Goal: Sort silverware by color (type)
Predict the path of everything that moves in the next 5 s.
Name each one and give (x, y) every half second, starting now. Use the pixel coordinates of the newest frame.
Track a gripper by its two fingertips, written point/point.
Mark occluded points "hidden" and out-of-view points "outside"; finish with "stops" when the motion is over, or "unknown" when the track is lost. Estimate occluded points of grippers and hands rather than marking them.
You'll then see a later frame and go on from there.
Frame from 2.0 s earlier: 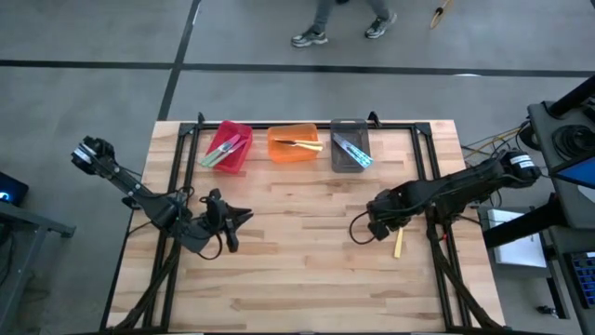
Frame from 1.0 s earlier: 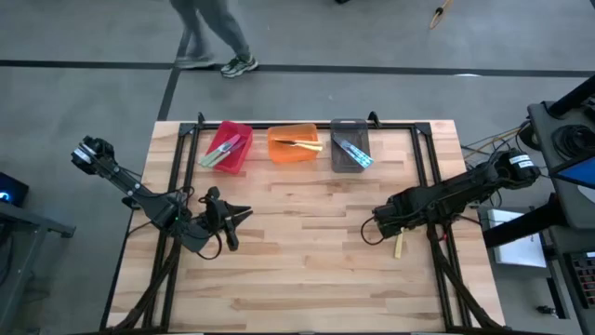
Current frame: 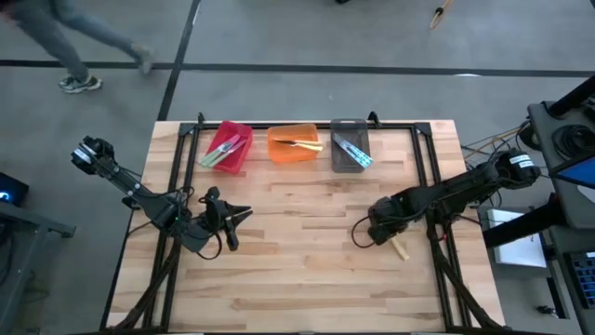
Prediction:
yellow-handled knife: (390, 234) (360, 223) (330, 212) (307, 206) (292, 199) (297, 196) (309, 194) (314, 204) (315, 211) stops
robot's left gripper: (251, 208)/(252, 210) (251, 206)/(253, 209) (252, 204)/(253, 207) (253, 205)/(254, 207) (260, 212)/(261, 214) (270, 224)/(271, 226) stops
robot's right gripper: (390, 234)/(390, 233) (341, 241)/(341, 241) (317, 214)/(317, 213) (304, 209)/(304, 208) (290, 201)/(290, 200) (291, 187)/(291, 186) (307, 179)/(307, 178) (313, 208)/(313, 206) (317, 210)/(317, 209) stops

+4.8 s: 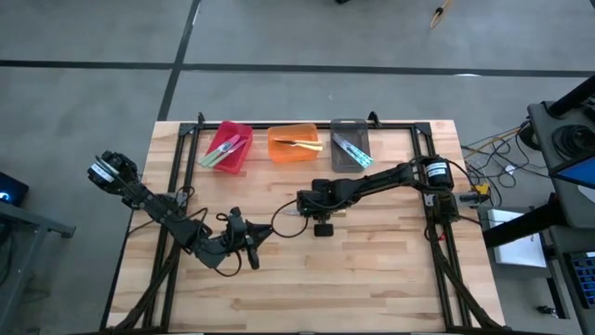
yellow-handled knife: (314, 212) (314, 212) (314, 213) (314, 213) (314, 213) (314, 213) (314, 212) (314, 210) (301, 202) (287, 197) (282, 199)
robot's left gripper: (273, 226)/(274, 229) (273, 226)/(274, 229) (273, 226)/(274, 229) (273, 226)/(274, 229) (273, 226)/(274, 229) (273, 226)/(274, 229) (273, 226)/(274, 229) (273, 226)/(274, 229) (267, 219)/(270, 226) (258, 204)/(264, 213) (261, 198)/(268, 207)
robot's right gripper: (314, 213)/(314, 211) (314, 213)/(314, 211) (314, 213)/(314, 211) (315, 215)/(314, 209) (314, 214)/(314, 206) (319, 216)/(318, 208) (321, 216)/(320, 212) (318, 215)/(318, 213) (299, 206)/(299, 204) (284, 197)/(284, 195) (280, 201)/(280, 199)

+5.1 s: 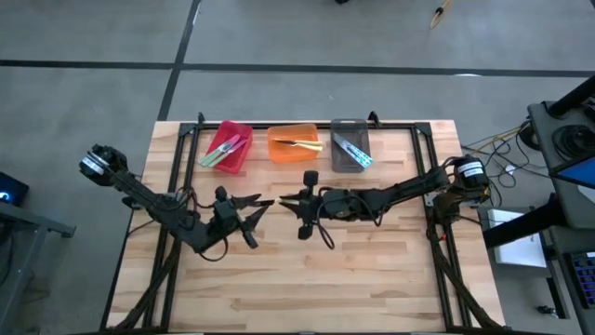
yellow-handled knife: (281, 200) (280, 199) (263, 208) (262, 208) (259, 220) (252, 234) stops
robot's left gripper: (261, 195)/(268, 205) (264, 197)/(265, 199) (265, 198)/(265, 198) (265, 197)/(265, 197) (251, 196)/(251, 196) (246, 227)/(246, 227) (250, 249)/(250, 249) (250, 242)/(250, 242) (242, 230)/(242, 230) (235, 218)/(235, 218) (233, 215)/(233, 215)
robot's right gripper: (280, 201)/(280, 199) (280, 200)/(280, 198) (280, 202)/(280, 195) (279, 203)/(281, 193) (281, 198)/(283, 187) (283, 194)/(286, 184) (275, 200)/(278, 191) (264, 202)/(266, 192) (259, 211)/(261, 202) (259, 236)/(259, 228) (274, 244)/(274, 235)

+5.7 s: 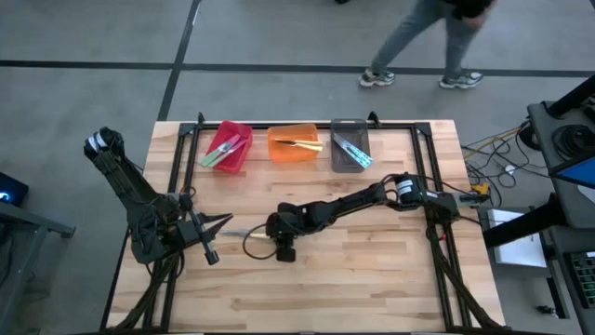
yellow-handled knife: (252, 234) (255, 229) (285, 170) (291, 160) (297, 150) (303, 140) stops
robot's left gripper: (232, 214)/(232, 214) (232, 214)/(232, 214) (232, 214)/(232, 214) (259, 222)/(259, 222) (261, 198)/(261, 198) (247, 193)/(247, 193) (244, 193)/(244, 193) (240, 196)/(240, 196) (233, 205)/(233, 205) (229, 200)/(229, 200) (229, 199)/(229, 199)
robot's right gripper: (275, 240)/(275, 234) (276, 232)/(277, 228) (298, 179)/(299, 175) (326, 135)/(326, 132) (323, 134)/(323, 131) (324, 142)/(324, 138) (323, 142)/(324, 137) (324, 136)/(326, 129) (308, 145)/(309, 137) (322, 169)/(323, 160) (343, 176)/(343, 168)

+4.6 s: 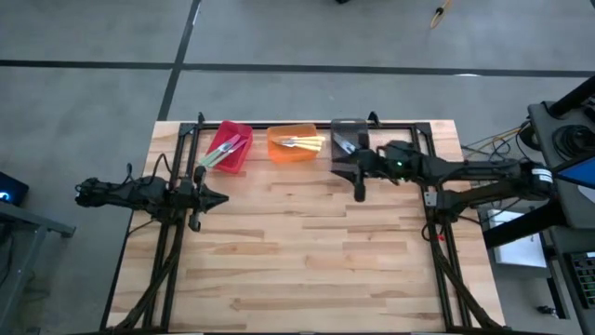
robot's right gripper: (328, 170)/(329, 161) (345, 178)/(346, 169) (355, 178)/(357, 170) (360, 177)/(362, 171) (360, 179)/(361, 175) (366, 177)/(367, 173) (371, 194)/(371, 189) stops

